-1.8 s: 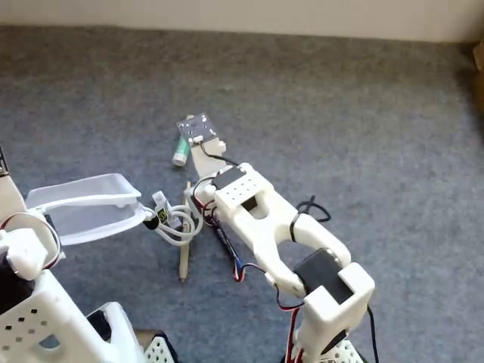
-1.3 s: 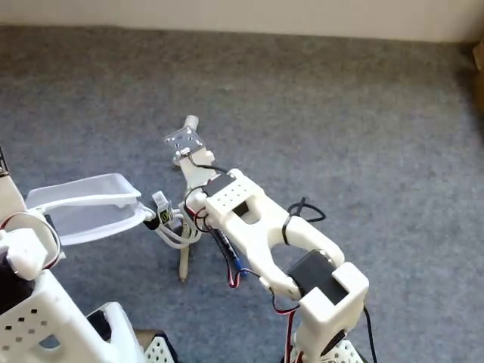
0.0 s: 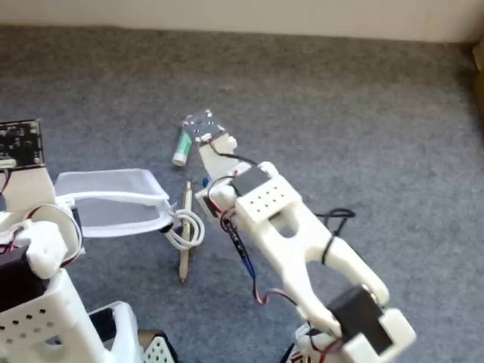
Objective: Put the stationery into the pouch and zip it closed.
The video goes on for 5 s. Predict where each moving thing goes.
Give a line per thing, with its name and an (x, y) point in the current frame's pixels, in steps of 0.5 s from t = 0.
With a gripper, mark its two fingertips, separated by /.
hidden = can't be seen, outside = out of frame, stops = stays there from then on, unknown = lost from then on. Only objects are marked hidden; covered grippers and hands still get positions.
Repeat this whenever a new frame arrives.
white mesh zipper pouch: (113, 203) (117, 203) (117, 203) (117, 203) (117, 203) (117, 203) (117, 204) (116, 204) (113, 205) (109, 205) (100, 207)
blue and black pen: (229, 228) (231, 216) (201, 216) (162, 214) (144, 199) (143, 179) (140, 194) (135, 208) (125, 208) (115, 207) (103, 208)
left gripper: (72, 208)/(76, 216) (77, 207)/(80, 216) (77, 207)/(80, 216) (77, 207)/(80, 216) (77, 207)/(80, 216) (77, 207)/(80, 216) (77, 208)/(80, 216) (76, 208)/(79, 217) (72, 209)/(76, 218) (69, 211)/(72, 219) (58, 214)/(63, 222)
right gripper: (209, 203)/(219, 198) (209, 186)/(222, 179) (180, 200)/(196, 187) (144, 212)/(161, 195) (129, 199)/(150, 183) (130, 177)/(156, 163) (131, 192)/(148, 180) (134, 205)/(146, 192) (141, 200)/(157, 183) (148, 194)/(169, 174) (158, 198)/(183, 180)

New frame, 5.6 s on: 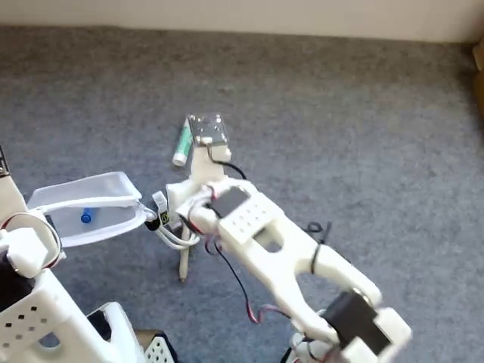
beige pen: (185, 231) (185, 231) (192, 227) (198, 221) (199, 206) (191, 189) (184, 180) (180, 182) (176, 184) (152, 185) (136, 185)
right gripper: (172, 212)/(204, 203) (175, 213)/(203, 206) (183, 203)/(201, 199) (190, 192)/(200, 189) (188, 171)/(198, 167) (180, 160)/(193, 156) (176, 157)/(191, 152) (175, 167)/(192, 158) (175, 176)/(194, 164) (147, 181)/(168, 168) (130, 183)/(151, 170)

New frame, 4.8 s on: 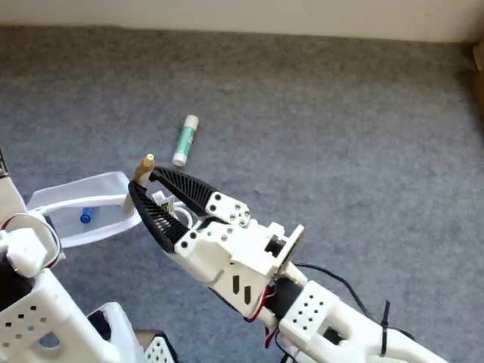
beige pen: (138, 186) (134, 184) (117, 176) (109, 187) (101, 198) (99, 206) (106, 209) stops
right gripper: (131, 184)/(152, 170) (128, 183)/(149, 169) (108, 177)/(127, 163) (100, 191)/(117, 176) (91, 204)/(107, 189) (87, 213)/(103, 193) (89, 214)/(106, 185) (121, 188)/(140, 166) (157, 151)/(179, 143) (157, 145)/(191, 140) (163, 146)/(198, 142)

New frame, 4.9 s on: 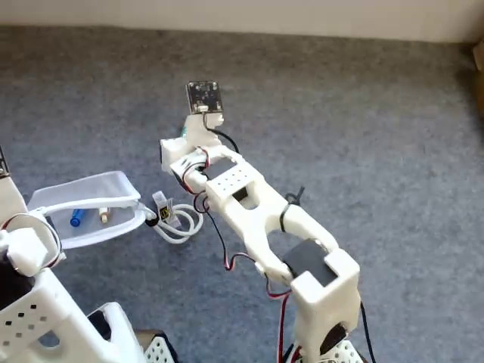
green and white glue stick: (185, 141) hidden hidden hidden hidden (226, 178) (243, 213) (246, 225) (245, 230) (244, 235) (254, 239)
left gripper: (44, 219)/(50, 226) (44, 219)/(50, 226) (44, 219)/(50, 226) (45, 221)/(51, 228) (43, 219)/(49, 226) (43, 219)/(49, 225) (43, 219)/(49, 225) (43, 219)/(49, 226) (44, 219)/(50, 226) (44, 219)/(50, 226) (52, 211)/(56, 219)
right gripper: (162, 146)/(197, 142) (169, 145)/(201, 144) (175, 138)/(196, 139) (189, 131)/(205, 130) (192, 133)/(208, 130) (210, 165)/(226, 160) (230, 208)/(246, 201) (233, 220)/(249, 213) (232, 224)/(248, 216) (230, 228)/(246, 220) (240, 231)/(258, 223)

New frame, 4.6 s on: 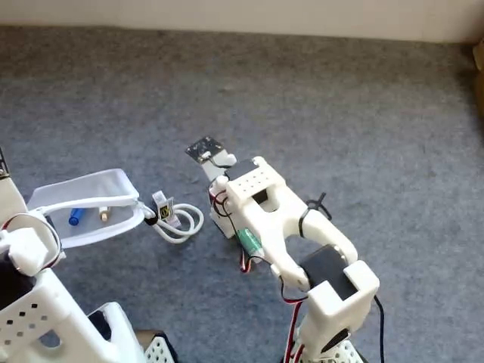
white mesh zipper pouch: (87, 208) (95, 202) (124, 197) (137, 201) (147, 194) (147, 194) (155, 194) (156, 195) (155, 196) (157, 195) (142, 193)
blue and black pen: (79, 208) (86, 200) (119, 195) (132, 197) (148, 191) (148, 191) (148, 192) (148, 192) (146, 191) (143, 183) (127, 183)
beige pen: (104, 206) (111, 201) (144, 204) (158, 209) (166, 194) (166, 194) (173, 197) (173, 200) (173, 203) (177, 198) (162, 196)
green and white glue stick: (244, 236) (256, 240) (259, 218) (264, 199) (269, 181) (217, 163) (175, 169) (157, 179) (152, 193) (162, 190) (148, 189)
left gripper: (44, 219)/(50, 226) (54, 209)/(58, 217) (83, 196)/(83, 205) (95, 195)/(93, 204) (104, 185)/(103, 194) (104, 185)/(103, 194) (112, 186)/(110, 195) (113, 186)/(112, 195) (114, 186)/(112, 195) (114, 184)/(113, 193) (98, 184)/(97, 193)
right gripper: (230, 229)/(246, 221) (243, 231)/(261, 224) (245, 204)/(267, 199) (255, 187)/(281, 185) (263, 174)/(298, 168) (209, 156)/(246, 148) (165, 160)/(197, 153) (144, 174)/(172, 163) (133, 196)/(157, 175) (141, 193)/(167, 160) (169, 187)/(196, 157)

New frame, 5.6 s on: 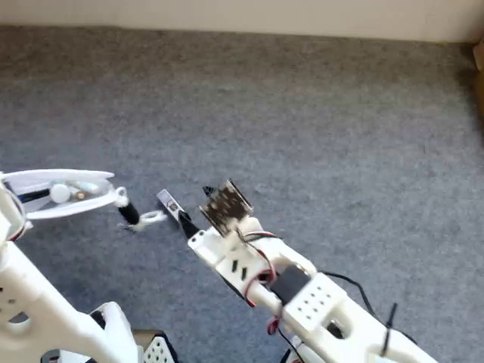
white mesh zipper pouch: (60, 194) (56, 204) (54, 201) (67, 198) (70, 199) (74, 200) (78, 201) (125, 190) (152, 194) stops
blue and black pen: (44, 194) (41, 213) (41, 211) (51, 206) (56, 206) (61, 207) (66, 208) (112, 189) (142, 188) stops
beige pen: (79, 194) (76, 206) (77, 202) (88, 200) (91, 201) (94, 201) (98, 202) (145, 192) (172, 200) (176, 202) (176, 203)
green and white glue stick: (71, 190) (70, 206) (70, 202) (79, 200) (83, 200) (87, 201) (91, 202) (138, 190) (163, 195) stops
white eraser in printed sleeve: (173, 207) (173, 207) (173, 207) (179, 216) (191, 226) (202, 236) (214, 246) (214, 231) (220, 211) (202, 199) (178, 188)
left gripper: (11, 193)/(15, 201) (8, 206)/(11, 215) (8, 206)/(11, 214) (20, 200)/(23, 208) (24, 201)/(28, 209) (29, 202)/(32, 210) (33, 203)/(36, 212) (82, 188)/(83, 197) (111, 184)/(110, 193) stops
right gripper: (180, 213)/(204, 188) (170, 219)/(197, 195) (169, 219)/(190, 203) (176, 226)/(189, 216) (186, 234)/(200, 225) (196, 242)/(211, 233) (206, 250)/(222, 241) (205, 236)/(223, 227) (208, 220)/(231, 212) (190, 207)/(214, 199) (166, 195)/(190, 186)

